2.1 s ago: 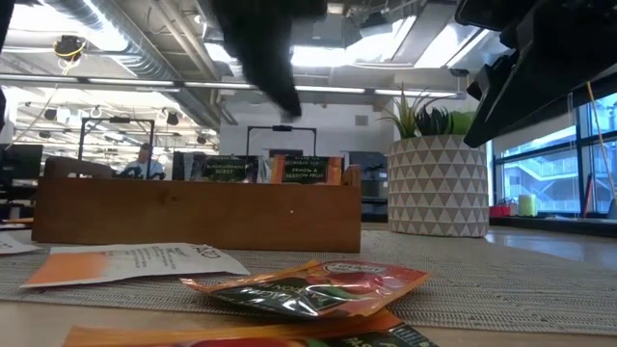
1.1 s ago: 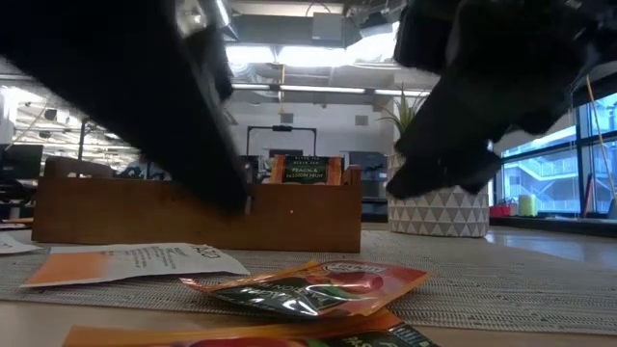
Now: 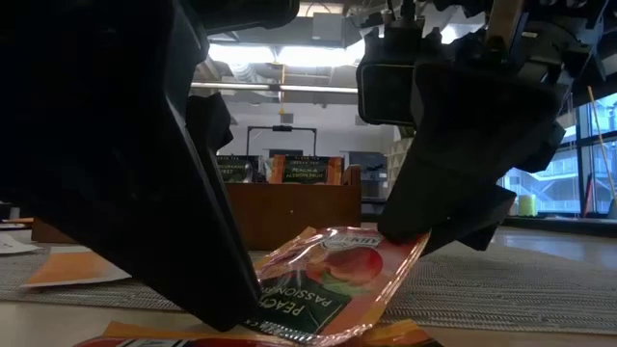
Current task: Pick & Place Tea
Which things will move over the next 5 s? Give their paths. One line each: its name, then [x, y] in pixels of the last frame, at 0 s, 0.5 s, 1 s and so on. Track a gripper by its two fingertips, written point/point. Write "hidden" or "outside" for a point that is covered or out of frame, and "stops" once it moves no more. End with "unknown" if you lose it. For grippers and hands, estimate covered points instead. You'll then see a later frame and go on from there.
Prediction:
orange peach tea packet: [331, 284] [352, 157] [374, 29] hidden hidden hidden hidden hidden hidden hidden hidden
robot's left gripper: [251, 302]/[246, 314] [271, 140]/[266, 128] outside outside outside outside outside outside outside outside outside
robot's right gripper: [394, 241]/[394, 262] [390, 247]/[390, 250] [429, 28]/[429, 30] outside outside outside outside outside outside outside outside

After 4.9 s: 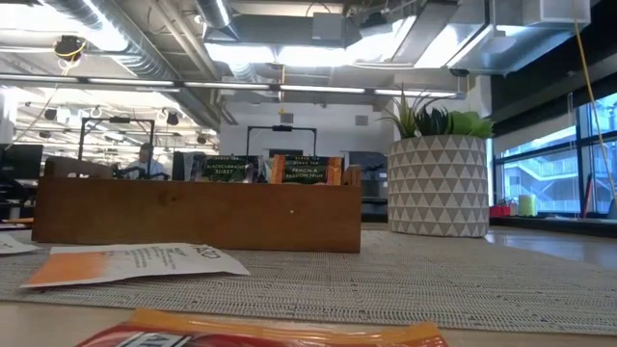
orange peach tea packet: hidden hidden [309, 99] [317, 126] [307, 141] [303, 150] [305, 162] [306, 175] [306, 188] [306, 199] [306, 199]
orange peach tea packet: [262, 342] [262, 342] [262, 342] [262, 342] [262, 342] [262, 342] [262, 342] [262, 342] [262, 342] [274, 340] [333, 330]
robot's left gripper: outside outside [294, 82]/[294, 82] [296, 108]/[296, 108] [288, 124]/[288, 124] [284, 136]/[284, 136] [288, 134]/[288, 134] [291, 109]/[292, 104] [217, 45]/[204, 16] [94, 245]/[29, 239] [87, 343]/outside
robot's right gripper: outside outside outside outside outside outside outside outside outside [590, 26]/[447, 105] outside/[447, 163]

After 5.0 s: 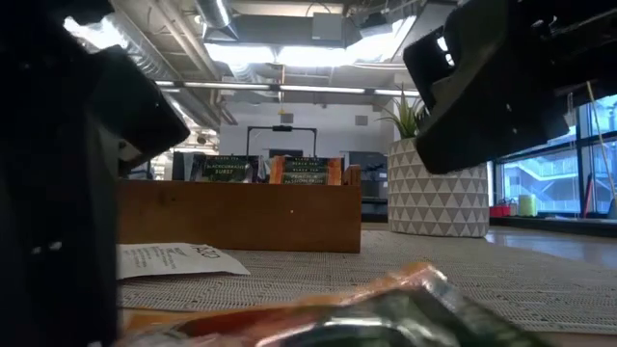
orange peach tea packet: [333, 330] [376, 326] [400, 322] [397, 310] [393, 297] [396, 252] [407, 114] [362, 131] [317, 147] [305, 174] [303, 179]
robot's left gripper: [87, 343]/outside outside outside [219, 326]/[207, 341] [244, 301]/[248, 307] [254, 287]/[259, 290] [154, 52]/[136, 29] outside outside outside outside
robot's right gripper: outside/[447, 163] [511, 206]/[411, 229] [541, 180]/[498, 292] [536, 226]/[521, 323] [466, 224]/[475, 302] [437, 258]/[437, 260] [426, 41]/[426, 42] [347, 88]/[347, 89] [341, 131]/[341, 132] [341, 130]/[339, 133] [351, 128]/[353, 135]

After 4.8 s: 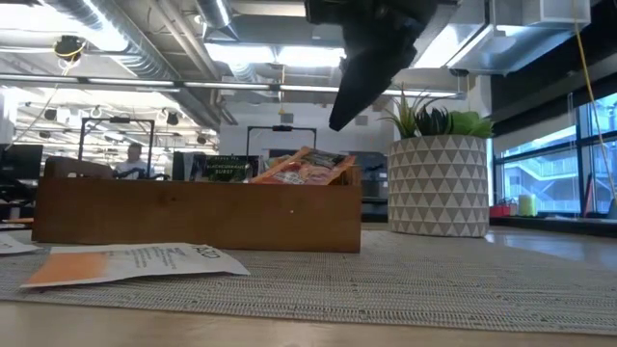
orange peach tea packet: [303, 179] [303, 179] [303, 179] [302, 179] [299, 174] [299, 153] [305, 123] [308, 131] [303, 183] [302, 201] [302, 201]
robot's left gripper: outside outside outside outside outside outside outside outside outside [100, 17]/outside [53, 203]/[40, 200]
robot's right gripper: [335, 124]/[335, 130] [356, 101]/[359, 117] [342, 126]/[348, 145] [345, 153]/[353, 169] [343, 162]/[347, 170] [343, 151]/[343, 151] [349, 107]/[349, 107] [344, 116]/[344, 116] [343, 129]/[343, 132] [339, 82]/[340, 91] [318, 38]/[319, 55]

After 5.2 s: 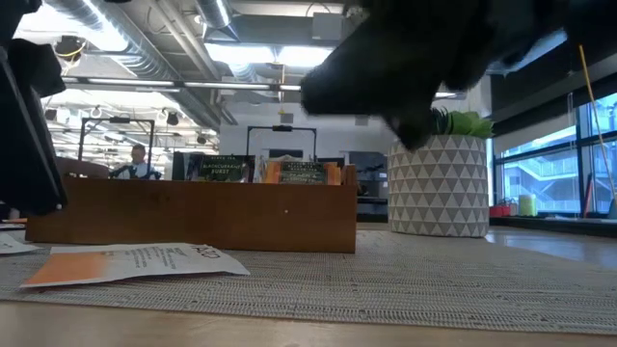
orange peach tea packet: [300, 200] [300, 200] [300, 200] [310, 200] [311, 200] hidden [292, 200] stops
orange peach tea packet: [302, 201] [302, 201] [302, 201] [312, 201] [313, 201] hidden [293, 201] [288, 201] stops
white and orange Tazo packet: [135, 263] [133, 256] [133, 254] [171, 260] [185, 263] [189, 262] [198, 260] [186, 58] [170, 52] [153, 95] [145, 127]
wooden tea box: [191, 212] [191, 212] [191, 212] [201, 212] [196, 212] [182, 212] [174, 212] [169, 212] stops
robot's left gripper: [56, 204]/[44, 201] [54, 277]/[45, 286] [41, 275]/[27, 285] [77, 324]/[62, 342] [93, 318]/[81, 335] [110, 308]/[103, 322] [112, 310]/[104, 325] [110, 59]/[91, 29] outside outside outside
robot's right gripper: [302, 95]/[304, 111] [254, 74]/[264, 116] [254, 111]/[277, 171] [251, 118]/[287, 203] [285, 189]/[316, 244] [226, 236]/[265, 276] [263, 269]/[270, 276] [249, 76]/[250, 78] [223, 30]/[223, 31] [185, 98]/[186, 98] [179, 130]/[180, 130]

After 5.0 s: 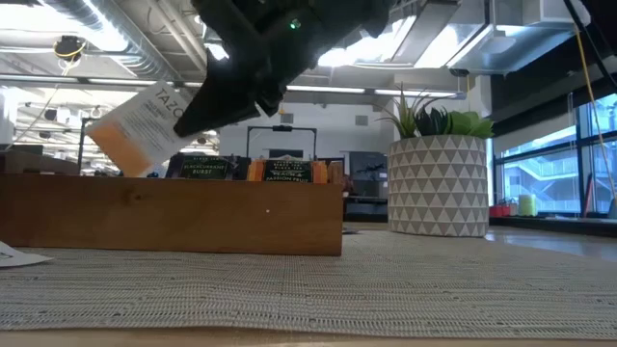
white and orange Tazo packet: [145, 128] [146, 133] [128, 190] [125, 198] stops
robot's right gripper: [179, 130]/[180, 130] [181, 132]/[182, 132] [184, 125]/[191, 128] [369, 36]/[362, 49] outside outside outside outside outside outside outside

